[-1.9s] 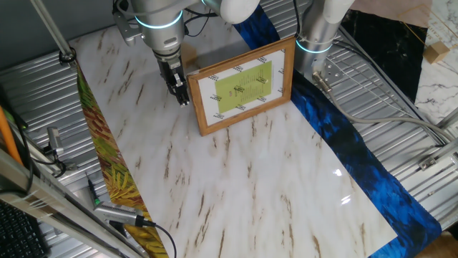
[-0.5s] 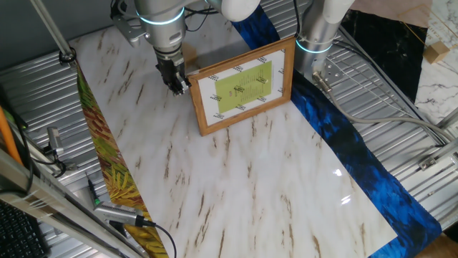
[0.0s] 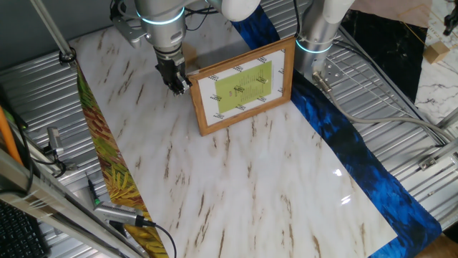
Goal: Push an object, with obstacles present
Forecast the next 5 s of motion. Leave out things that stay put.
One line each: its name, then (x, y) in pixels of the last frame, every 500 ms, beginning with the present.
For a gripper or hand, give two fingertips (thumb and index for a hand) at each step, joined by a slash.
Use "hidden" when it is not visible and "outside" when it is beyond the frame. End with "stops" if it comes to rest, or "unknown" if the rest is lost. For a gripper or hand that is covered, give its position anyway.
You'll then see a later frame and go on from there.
gripper: (177, 95)/(177, 95) (177, 95)/(177, 95) (177, 95)/(177, 95) (177, 95)/(177, 95) (177, 95)/(177, 95) (156, 108)/(156, 108) (148, 113)/(148, 113) (149, 112)/(149, 112) (149, 113)/(149, 113) (151, 101)/(151, 101) (161, 75)/(161, 75)

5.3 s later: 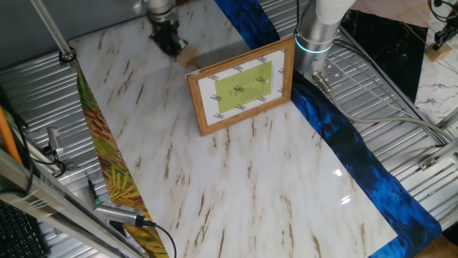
gripper: (173, 62)/(173, 62) (175, 60)/(175, 60) (176, 59)/(176, 59) (177, 59)/(177, 59) (184, 48)/(184, 48) (190, 36)/(190, 36) (191, 35)/(191, 35) (191, 35)/(191, 35) (192, 37)/(192, 37) (196, 40)/(196, 40) (194, 43)/(194, 43)

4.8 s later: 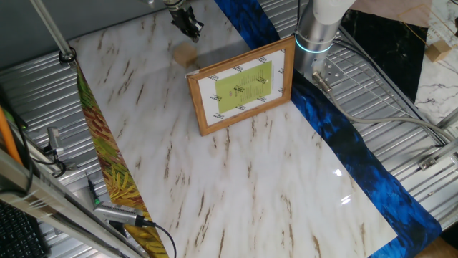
small wooden cube: (185, 54) (185, 54) (183, 56) (177, 61) (171, 70) (167, 77) (161, 86) stops
gripper: (195, 42)/(195, 42) (194, 44)/(194, 44) (188, 48)/(188, 48) (177, 54)/(177, 54) (175, 62)/(175, 62) (171, 69)/(171, 69) (164, 77)/(164, 77) (165, 83)/(165, 83) (164, 80)/(164, 80) (170, 71)/(170, 71) (176, 64)/(176, 64)

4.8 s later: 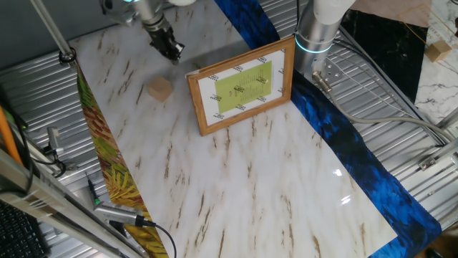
small wooden cube: (160, 88) (160, 88) (160, 88) (160, 88) (156, 92) (149, 102) (145, 110) stops
gripper: (176, 64)/(176, 64) (175, 64)/(175, 64) (175, 64)/(175, 64) (169, 68)/(169, 68) (163, 81)/(163, 81) (155, 93)/(155, 93) (154, 105)/(154, 105) (155, 104)/(155, 104) (156, 93)/(156, 93) (151, 79)/(151, 79) (150, 70)/(150, 70)

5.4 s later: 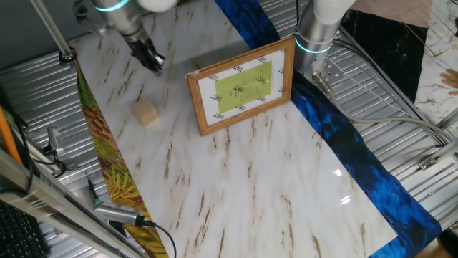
human hand: (449, 93)/(441, 80) outside outside (433, 40)/(430, 30) (435, 44)/(431, 35) (439, 49)/(434, 39) (439, 49)/(434, 39) (439, 49)/(434, 39) (439, 49)/(434, 39) (439, 49)/(434, 40) outside
gripper: (161, 76)/(161, 76) (166, 79)/(166, 79) (165, 76)/(165, 76) (165, 76)/(165, 76) (165, 76)/(165, 76) (165, 76)/(165, 76) (157, 75)/(157, 75) (141, 80)/(141, 80) (136, 88)/(136, 88) (135, 100)/(135, 100) (140, 109)/(140, 109)

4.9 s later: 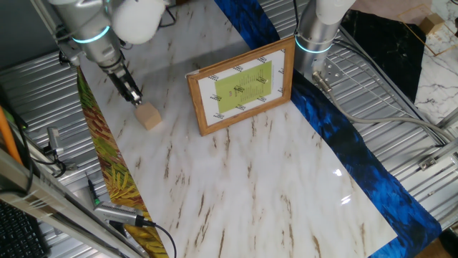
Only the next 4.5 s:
small wooden cube: (148, 115) (152, 121) (155, 124) (155, 125) (155, 125) (155, 125) (155, 125) (155, 125) (155, 125) (160, 129)
gripper: (139, 107)/(139, 107) (144, 115)/(144, 115) (145, 118)/(145, 118) (145, 118)/(145, 118) (144, 117)/(144, 117) (144, 117)/(144, 117) (145, 110)/(145, 110) (146, 106)/(146, 106) (146, 112)/(146, 112) (153, 122)/(153, 122)

